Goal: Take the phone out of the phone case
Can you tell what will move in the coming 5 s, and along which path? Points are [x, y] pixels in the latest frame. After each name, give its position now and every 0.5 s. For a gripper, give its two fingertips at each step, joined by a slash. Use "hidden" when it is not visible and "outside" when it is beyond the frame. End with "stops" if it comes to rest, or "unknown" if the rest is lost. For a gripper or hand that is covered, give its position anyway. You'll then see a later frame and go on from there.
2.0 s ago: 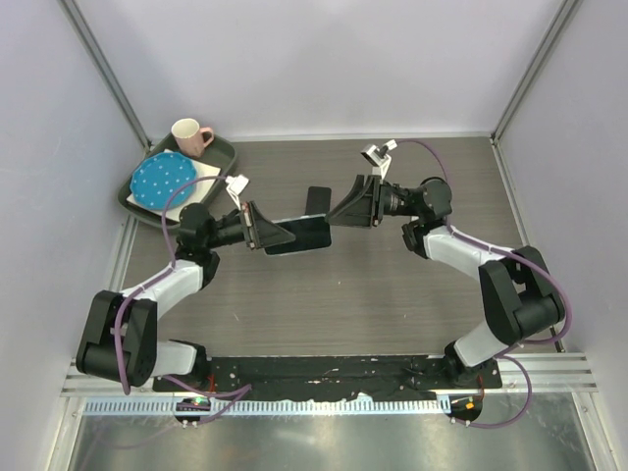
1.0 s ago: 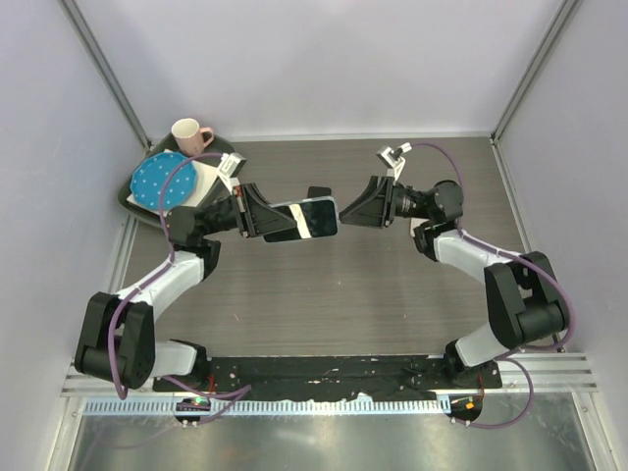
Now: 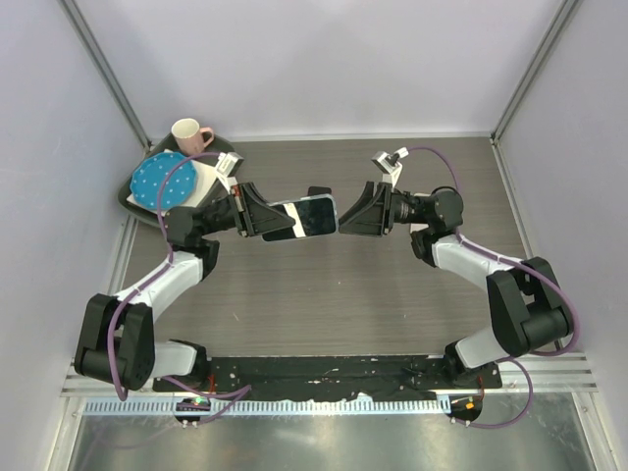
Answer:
black phone with blue edge: [298, 218] [298, 217] [298, 214] [298, 213] [301, 222] [303, 237] [308, 249] [317, 244] stops
clear phone case with white ring: [298, 218] [298, 217] [298, 214] [298, 212] [301, 221] [303, 234] [308, 245] [317, 242] stops
robot's left gripper: [296, 218]/[295, 219] [296, 218]/[295, 219] [295, 216]/[294, 217] [295, 213]/[294, 214] [299, 225]/[298, 226] [298, 231]/[297, 232] [292, 216]/[297, 221] [297, 200]/[311, 226] [322, 234]/[326, 270] [329, 232]/[331, 268] [329, 231]/[332, 267]
robot's right gripper: [339, 228]/[334, 224] [337, 231]/[331, 227] [334, 227]/[331, 217] [331, 212]/[330, 205] [312, 222]/[312, 216] [308, 232]/[308, 231] [316, 245]/[316, 244] [327, 244]/[327, 244] [327, 241]/[328, 241] [327, 243]/[328, 244] [324, 246]/[325, 246]

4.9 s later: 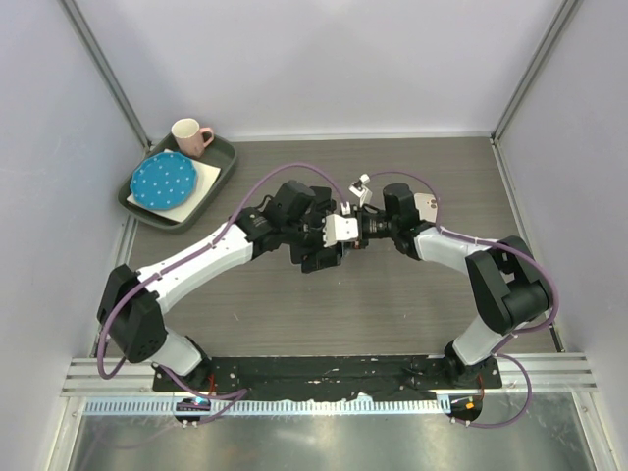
black phone with blue edge: [318, 246] [318, 246] [318, 243] [320, 245] [323, 252] [296, 235] [265, 216] [265, 214] [266, 209] stops
clear phone case with white ring: [319, 243] [319, 243] [320, 240] [322, 240] [334, 229] [361, 210] [391, 193] [405, 201] [404, 216] [400, 210] [392, 204]
robot's left gripper: [329, 230]/[331, 266] [331, 231]/[333, 263] [332, 230]/[334, 257] [334, 232]/[336, 259] [339, 238]/[344, 264] [290, 204]/[308, 221] [260, 198]/[282, 204] [258, 200]/[279, 202] [258, 199]/[280, 200] [258, 196]/[287, 196] [260, 192]/[290, 191]
robot's right gripper: [324, 246]/[325, 246] [324, 246]/[325, 246] [324, 243]/[325, 243] [327, 242]/[328, 242] [337, 227]/[338, 228] [372, 210]/[374, 210] [400, 192]/[403, 191] [411, 210]/[413, 210] [409, 220]/[411, 221] [412, 213]/[414, 214] [389, 215]/[399, 220]

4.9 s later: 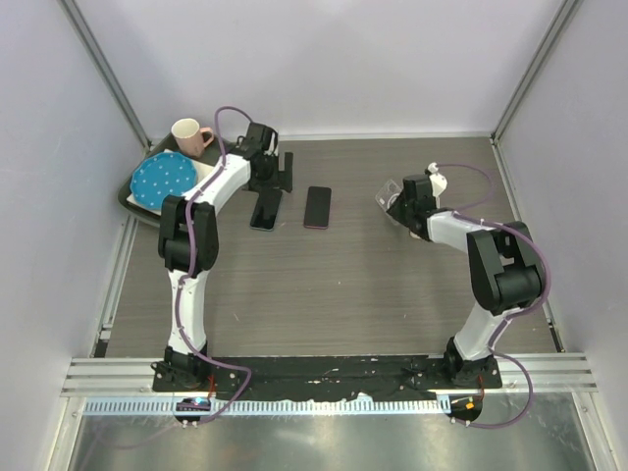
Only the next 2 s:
clear phone case with white ring: [394, 202] [378, 220] stops
robot's left gripper: [260, 191]/[290, 190] [261, 192]/[291, 192] [263, 194]/[292, 193] [253, 181]/[284, 185] [186, 179]/[227, 191]
robot's right gripper: [393, 210]/[401, 216] [380, 224]/[393, 231] [384, 210]/[398, 216] [383, 191]/[413, 190] [450, 174]/[493, 172]

